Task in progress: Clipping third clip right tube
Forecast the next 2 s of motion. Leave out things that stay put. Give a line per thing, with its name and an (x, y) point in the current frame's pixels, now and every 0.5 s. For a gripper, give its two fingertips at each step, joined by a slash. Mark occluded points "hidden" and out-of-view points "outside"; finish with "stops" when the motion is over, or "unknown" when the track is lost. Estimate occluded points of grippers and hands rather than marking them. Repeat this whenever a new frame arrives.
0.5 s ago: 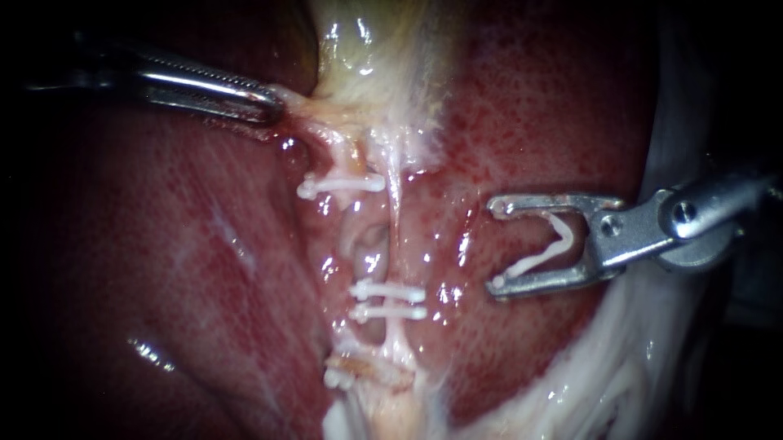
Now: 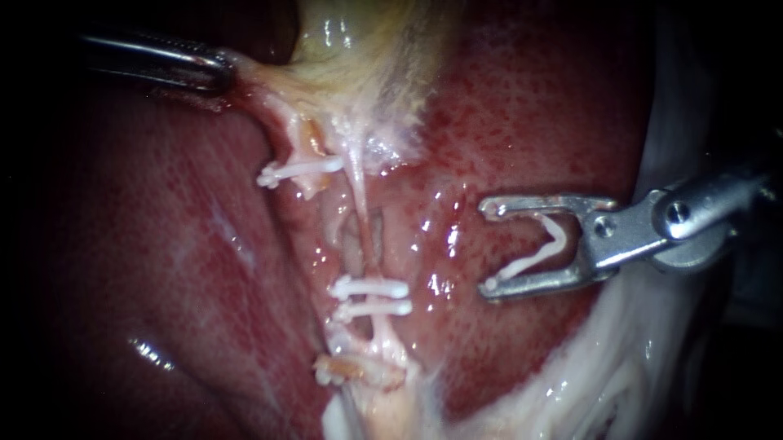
white surgical clip: (531, 247) (436, 237) (369, 229) (368, 227) (364, 218)
right gripper: (483, 207)/(482, 290) (393, 204)/(387, 274) (324, 204)/(321, 263) (316, 205)/(319, 261) (315, 207)/(318, 234)

